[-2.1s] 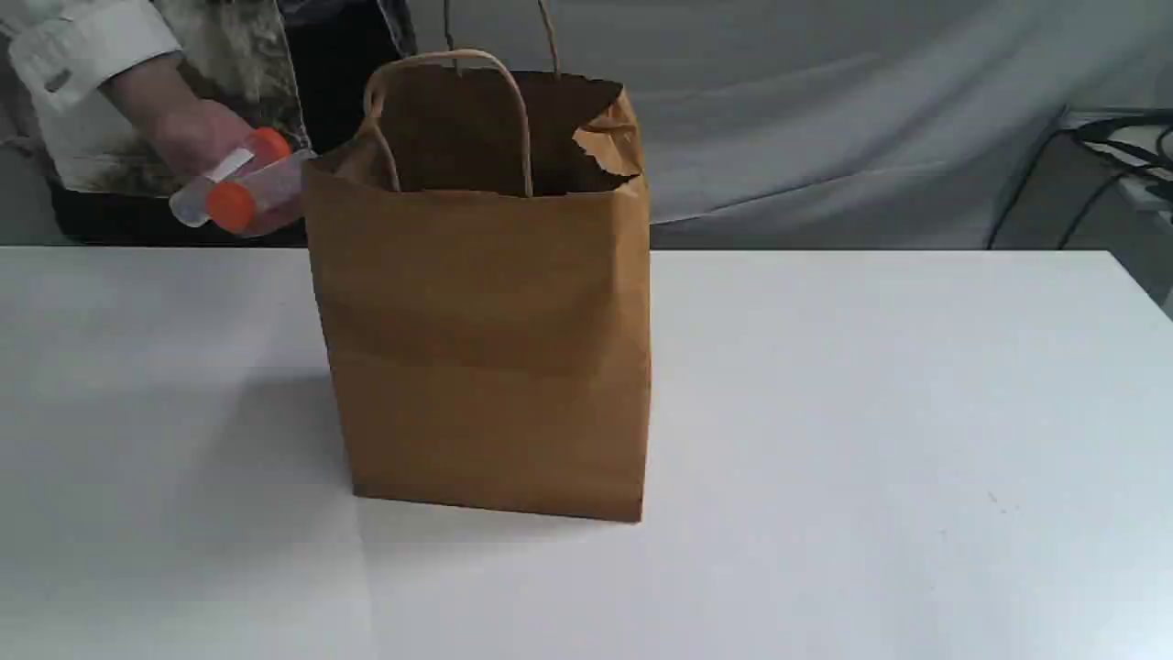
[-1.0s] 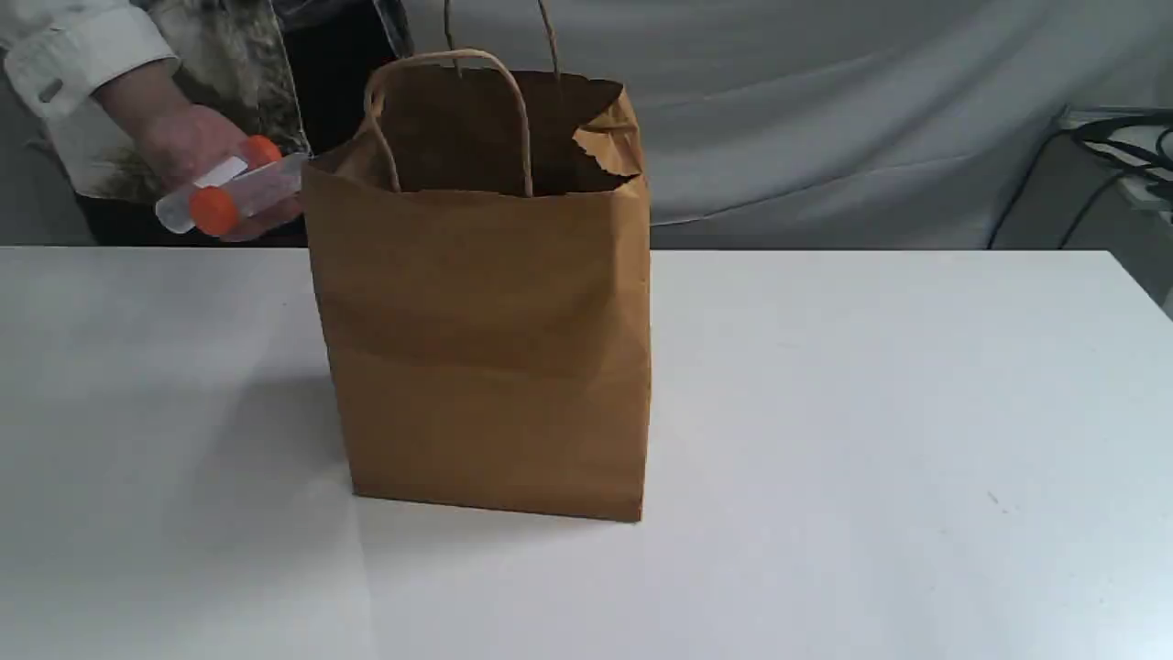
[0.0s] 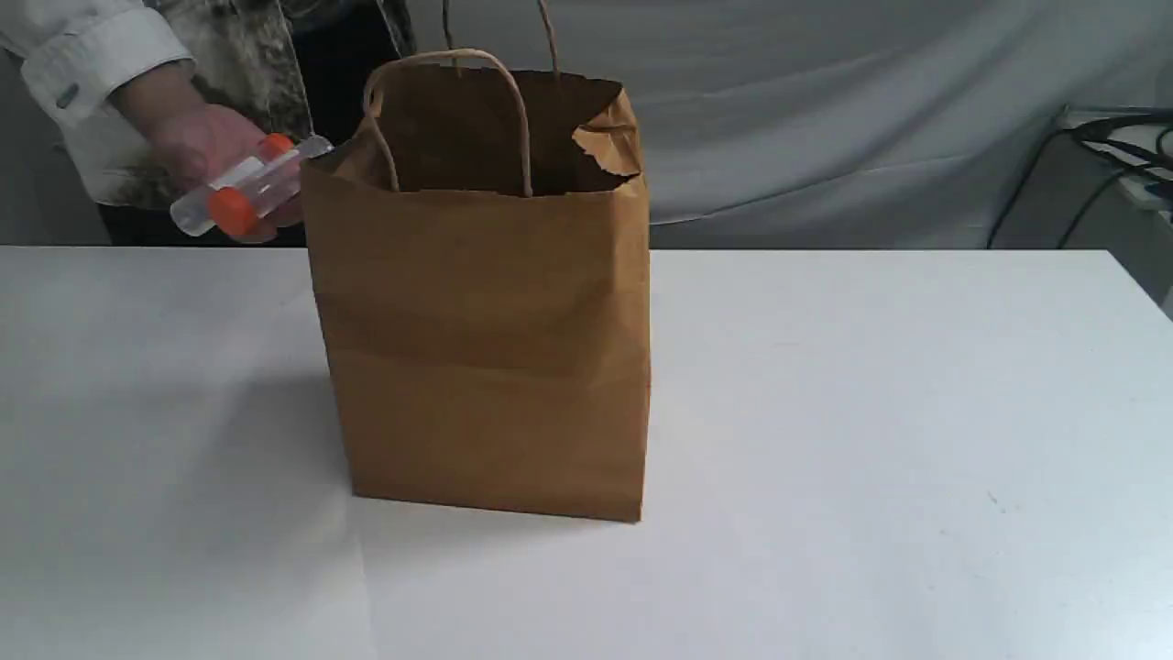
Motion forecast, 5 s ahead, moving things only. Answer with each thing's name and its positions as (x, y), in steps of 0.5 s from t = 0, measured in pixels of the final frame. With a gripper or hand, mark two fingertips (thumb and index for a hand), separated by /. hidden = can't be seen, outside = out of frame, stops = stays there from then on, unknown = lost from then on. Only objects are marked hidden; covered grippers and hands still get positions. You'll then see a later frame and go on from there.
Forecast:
clear tube with orange cap: (231, 183) (236, 178) (225, 179) (214, 181) (218, 174) stops
left gripper: outside outside outside outside (440, 33)/(422, 51) (440, 67)/(417, 100) (431, 73)/(413, 124) (427, 60)/(415, 117) (433, 58)/(419, 117) (440, 57)/(423, 117) (445, 54)/(429, 119)
hand on the left: (271, 143)/(306, 196) (273, 139)/(312, 193) (263, 140)/(306, 188) (253, 141)/(301, 183) (251, 131)/(302, 177) (253, 121)/(320, 159) (245, 122)/(309, 161) (241, 125)/(297, 172) (247, 127)/(304, 176) stops

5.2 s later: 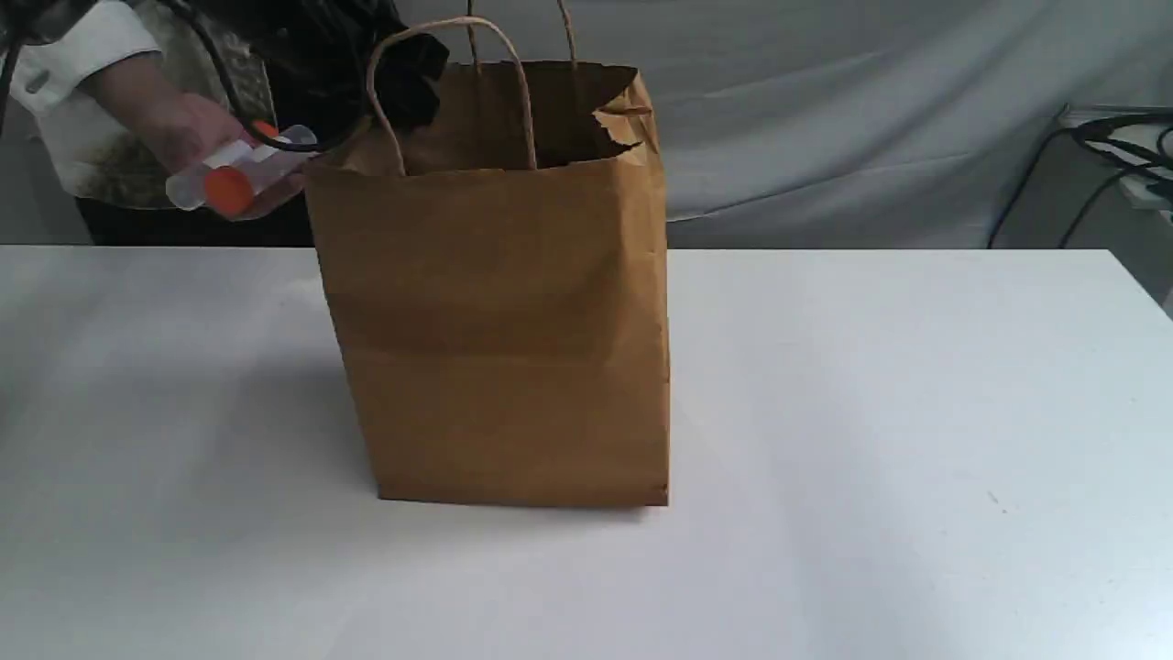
brown paper bag: (500, 292) (506, 285) (508, 284) (513, 287) (519, 292) (537, 290) (543, 301) (543, 319) (523, 320) (527, 257) (490, 298)
clear tube with orange cap: (260, 172) (268, 172) (271, 171) (270, 168) (269, 165) (242, 155) hidden hidden hidden hidden hidden
clear tube with orange cap: (222, 167) (229, 167) (232, 165) (232, 163) (231, 161) (204, 150) hidden hidden hidden hidden hidden
left gripper: (447, 53)/(431, 119) (432, 52)/(420, 121) (430, 51)/(419, 121) (441, 49)/(429, 122) (455, 46)/(440, 123) (434, 62)/(397, 124) (413, 83)/(380, 133) (407, 102)/(378, 150) (414, 89)/(377, 136) (409, 51)/(376, 82) (400, 67)/(376, 79)
right gripper: outside (598, 37)/(596, 18) (571, 100)/(569, 81) (540, 120)/(538, 101) (510, 125)/(508, 106) (511, 51)/(510, 43) (539, 14)/(537, 3) (548, 29)/(546, 10) (547, 35)/(545, 15) (539, 12)/(537, 5) (535, 103)/(532, 88)
hand on the left: (247, 127)/(308, 174) (252, 127)/(312, 176) (254, 125)/(315, 173) (258, 125)/(323, 165) (262, 125)/(332, 156) (242, 115)/(309, 150) outside (473, 31)/(519, 16) (368, 86)/(397, 101) (235, 184)/(247, 222) (230, 219)/(239, 240)

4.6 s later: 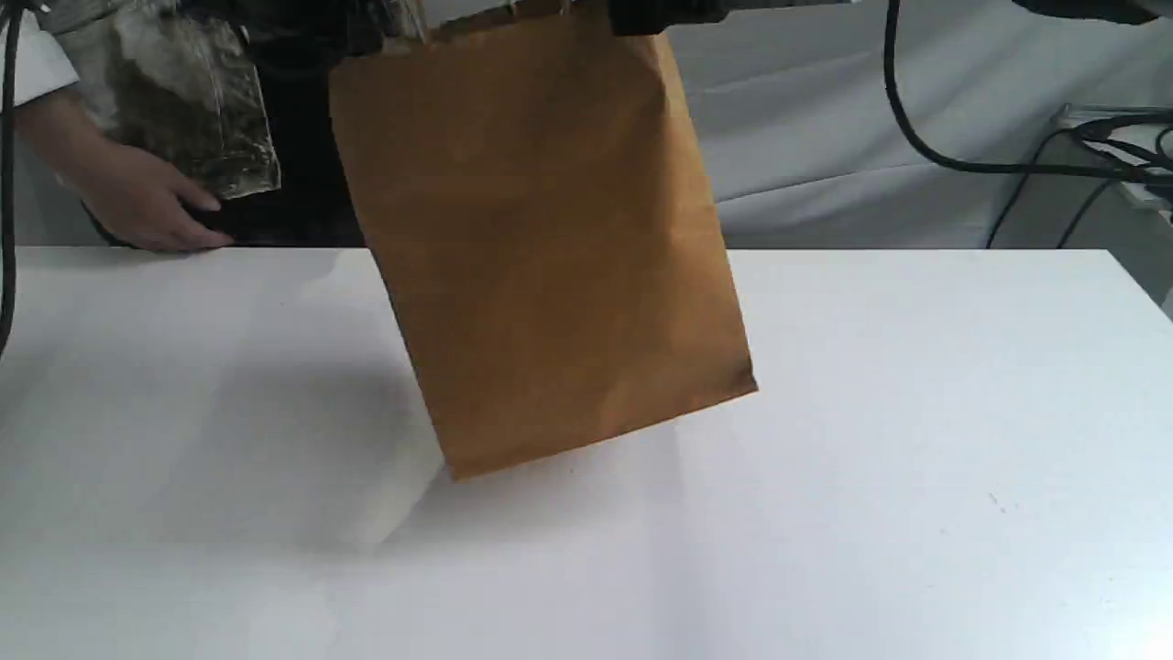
brown paper bag: (539, 227) (478, 315) (473, 312) stops
left gripper: (403, 40)/(376, 64) (400, 73)/(376, 82) (436, 73)/(411, 82) outside outside outside outside outside outside outside outside
right gripper: (535, 0)/(533, 0) (535, 128)/(531, 110) (517, 156)/(513, 136) (515, 121)/(512, 101) (540, 92)/(536, 71) (648, 58)/(644, 36) (723, 74)/(720, 52) outside outside outside outside
hand on the left: (220, 205)/(233, 240) (233, 222)/(240, 240) (238, 218)/(240, 242) (282, 192)/(273, 219) (316, 171)/(301, 203) (335, 153)/(316, 191) (340, 140)/(320, 181) (317, 145)/(299, 186) (309, 147)/(292, 187) (306, 150)/(288, 188) (300, 153)/(286, 187)

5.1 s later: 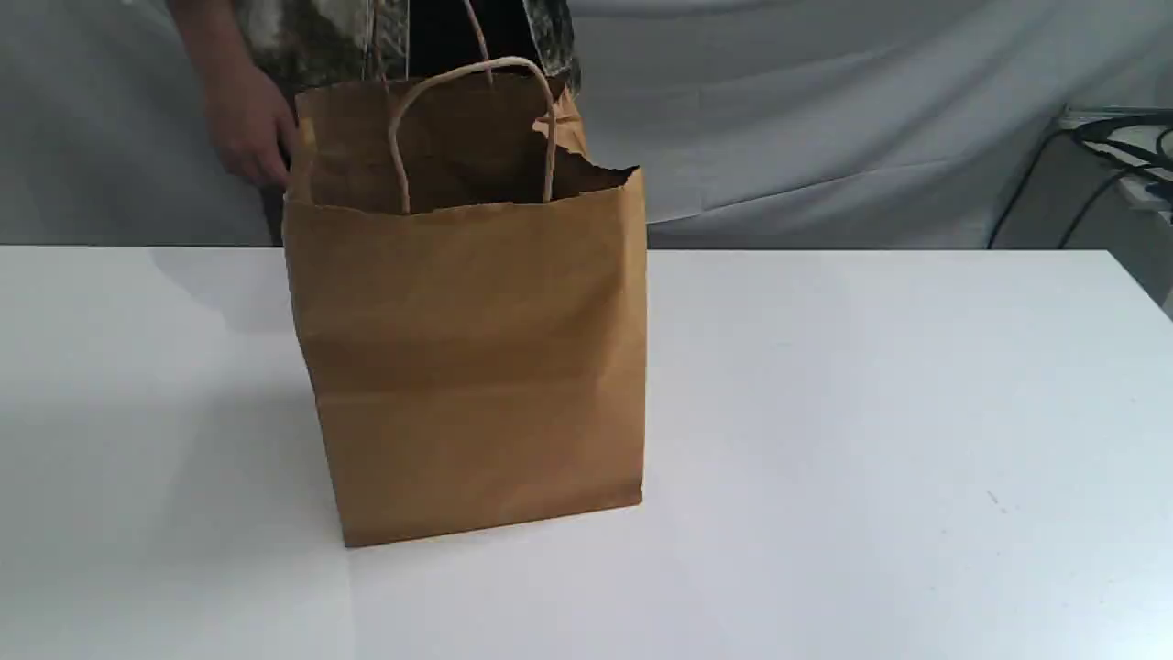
hand on the left: (299, 154)/(286, 187) (291, 158)/(286, 187) (293, 150)/(287, 178) (280, 148)/(279, 176) (229, 118)/(224, 147) (218, 106)/(205, 139) (239, 112)/(217, 152) (242, 117)/(216, 155) (286, 136)/(269, 172) (253, 157)/(247, 192) (186, 215)/(167, 236)
hand on the right: outside outside outside outside outside outside outside outside outside (572, 148)/(584, 163) (496, 131)/(510, 150)

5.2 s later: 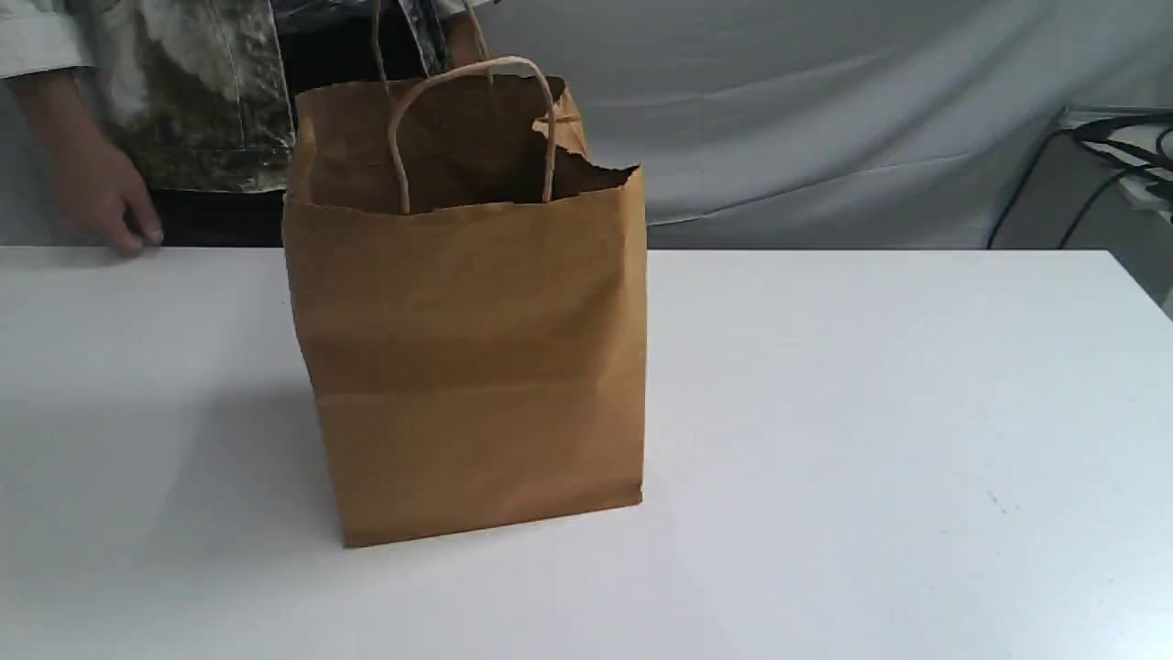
hand on the left: (159, 238)/(136, 253) (173, 230)/(134, 254) (163, 208)/(132, 243) (165, 212)/(132, 248) (171, 222)/(132, 257) (169, 228)/(132, 259) (158, 234)/(132, 260) (157, 236)/(132, 260) (158, 236)/(133, 260) (158, 237)/(135, 261) (169, 249)/(145, 271)
hand on the right: (466, 125)/(480, 145) (446, 122)/(460, 142) (445, 117)/(459, 137) (444, 118)/(459, 138) (442, 120)/(457, 141) (442, 122)/(456, 142) (439, 124)/(453, 144) (438, 125)/(453, 145) (439, 126)/(453, 146) (441, 129)/(455, 149) (451, 141)/(466, 161)

